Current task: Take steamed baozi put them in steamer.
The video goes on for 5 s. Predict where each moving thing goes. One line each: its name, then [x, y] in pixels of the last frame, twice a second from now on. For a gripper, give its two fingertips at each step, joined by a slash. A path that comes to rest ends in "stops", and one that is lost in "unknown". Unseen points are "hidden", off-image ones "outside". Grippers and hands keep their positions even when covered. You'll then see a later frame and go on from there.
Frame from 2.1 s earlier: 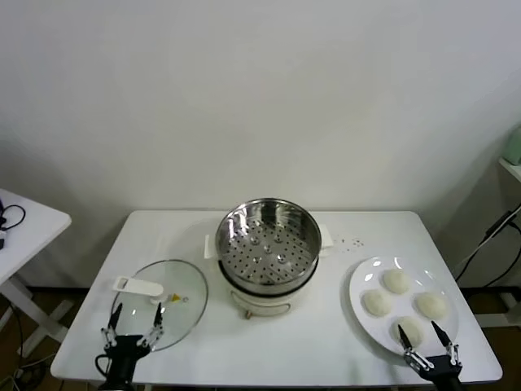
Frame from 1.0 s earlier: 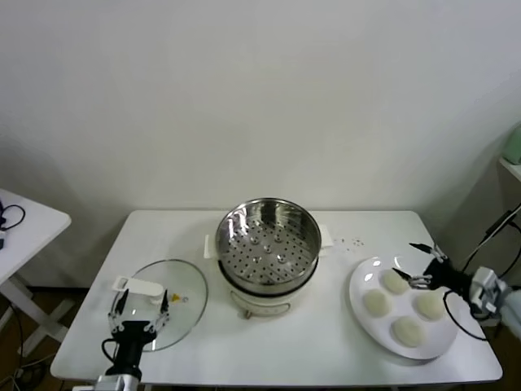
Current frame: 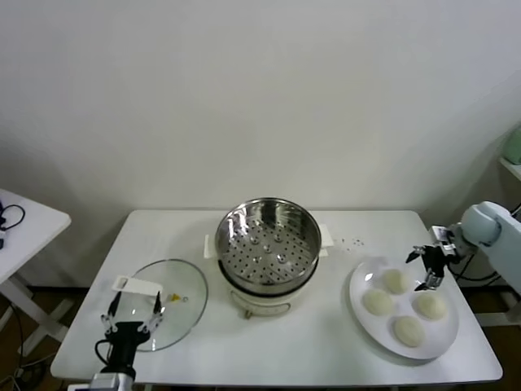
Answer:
white baozi: [396, 281] [396, 281] [396, 281] [392, 272] [381, 251] [364, 226] [320, 197] [280, 210] [270, 222] [268, 226] [268, 226]
robot's right gripper: [403, 264]/[410, 292] [390, 265]/[399, 292] [388, 267]/[397, 294] [389, 269]/[397, 292] [382, 252]/[390, 275] [349, 205]/[363, 226] [297, 191]/[319, 207] [261, 211]/[284, 220] [256, 222]/[279, 229] stops

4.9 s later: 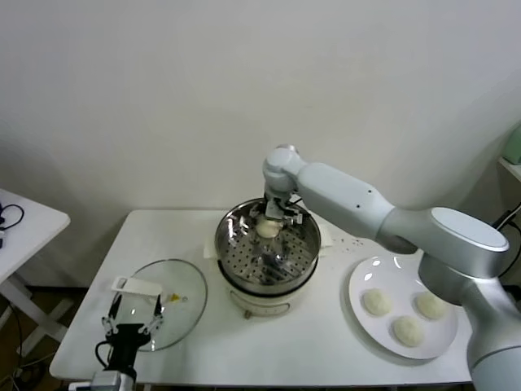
white baozi: [377, 302] [377, 302] [377, 302] [377, 302] [377, 302] [377, 302] [377, 302] [372, 286] [359, 246] [319, 220] [269, 212]
robot's left gripper: [119, 298]/[157, 297] [119, 296]/[157, 295] [124, 291]/[161, 290] [126, 292]/[164, 291] [124, 296]/[161, 294] [122, 297]/[159, 295] [122, 297]/[159, 295] [121, 297]/[158, 295] [125, 292]/[162, 290] [130, 287]/[167, 285] [124, 281]/[162, 278]
robot's right gripper: [254, 225]/[281, 232] [259, 209]/[288, 219] [323, 198]/[345, 224] [378, 253]/[390, 285] [384, 276]/[393, 308] [374, 286]/[383, 317] [372, 291]/[380, 317] [373, 286]/[380, 310] [361, 239]/[366, 263] [313, 195]/[317, 218] [259, 207]/[263, 230]

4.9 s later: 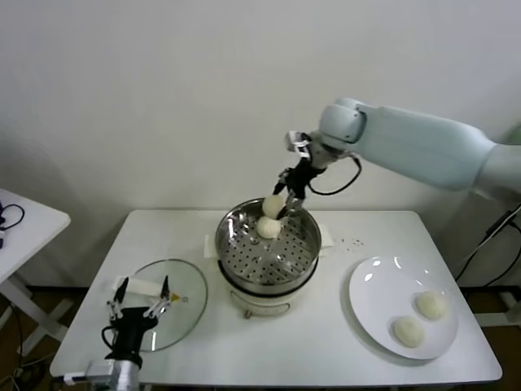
white baozi: [274, 206] [250, 234] [244, 244] stops
robot's left gripper: [126, 281]/[164, 278] [122, 281]/[160, 278] [121, 282]/[159, 279] [119, 284]/[158, 280] [119, 284]/[157, 281] [121, 283]/[159, 280] [122, 287]/[160, 285] [122, 292]/[160, 289] [122, 296]/[160, 293] stops
robot's right gripper: [268, 201]/[272, 224] [246, 227]/[251, 249] [240, 236]/[245, 259] [241, 237]/[245, 259] [241, 233]/[248, 260] [281, 210]/[293, 238] [350, 238]/[365, 269] [388, 285]/[405, 318] [398, 308]/[415, 341] [400, 314]/[417, 347] [401, 320]/[417, 349]

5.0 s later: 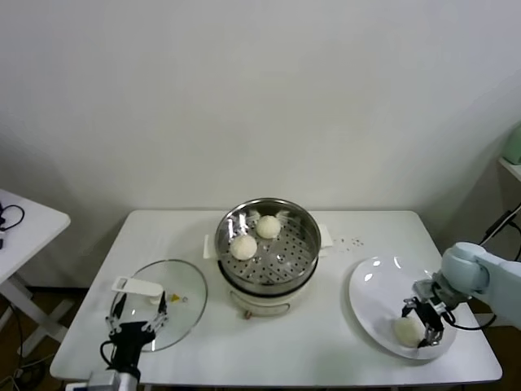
white baozi: [409, 331] [405, 323] [388, 252] [326, 220] [285, 231] [272, 253] [268, 264] [266, 269] stops
robot's left gripper: [124, 297]/[161, 294] [124, 296]/[161, 293] [123, 297]/[161, 294] [121, 301]/[159, 299] [119, 307]/[157, 305] [120, 307]/[158, 305] [123, 310]/[160, 307] [124, 309]/[161, 307] [123, 308]/[160, 305] [126, 297]/[163, 296] [136, 292]/[173, 292]
robot's right gripper: [401, 320]/[417, 349] [396, 312]/[410, 338] [375, 243]/[396, 264] [313, 199]/[339, 209] [266, 232]/[294, 235] [255, 262]/[282, 262] [253, 273]/[280, 271] [249, 273]/[281, 270] [254, 253]/[287, 254] [306, 216]/[334, 238] [384, 236]/[399, 267]

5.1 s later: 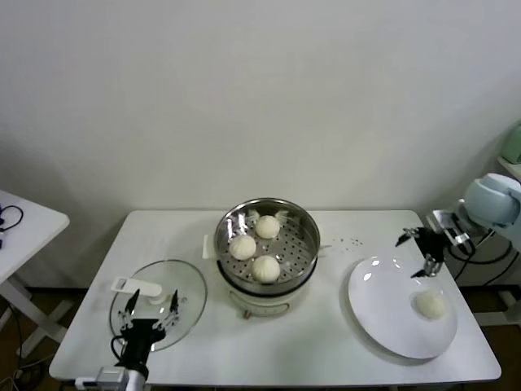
white baozi: [431, 305] [431, 305] [431, 305] [431, 305] [421, 288] [407, 266] [393, 245] [340, 206] [299, 214] [291, 236] [293, 246]
robot's left gripper: [137, 292]/[174, 292] [137, 295]/[173, 295] [136, 297]/[172, 296] [136, 297]/[172, 297] [136, 298]/[172, 297] [136, 298]/[172, 298] [145, 291]/[181, 292] [157, 285]/[194, 287] [155, 288]/[192, 290] stops
robot's right gripper: [394, 246]/[408, 277] [423, 278]/[437, 310] [428, 289]/[442, 320] [426, 293]/[441, 323] [424, 293]/[436, 320] [425, 292]/[435, 317] [401, 252]/[409, 275] [343, 196]/[349, 219] [295, 204]/[300, 226] [290, 228]/[294, 249] [292, 239]/[296, 260]

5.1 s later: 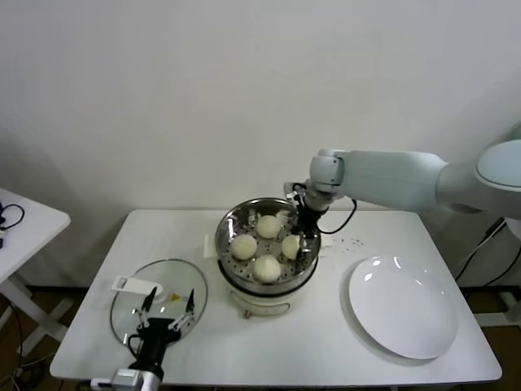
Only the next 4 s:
robot's left gripper: [154, 290]/[190, 292] [154, 289]/[190, 291] [154, 289]/[190, 291] [152, 289]/[188, 291] [146, 282]/[183, 283] [146, 282]/[183, 283] [137, 282]/[175, 282] [133, 280]/[172, 281] [129, 281]/[168, 281]
robot's right gripper: [292, 240]/[297, 261] [292, 239]/[297, 262] [287, 230]/[292, 256] [286, 210]/[290, 238] [307, 192]/[306, 223] [333, 185]/[319, 214] [373, 195]/[345, 215] [400, 255]/[368, 264] [406, 285]/[373, 290]

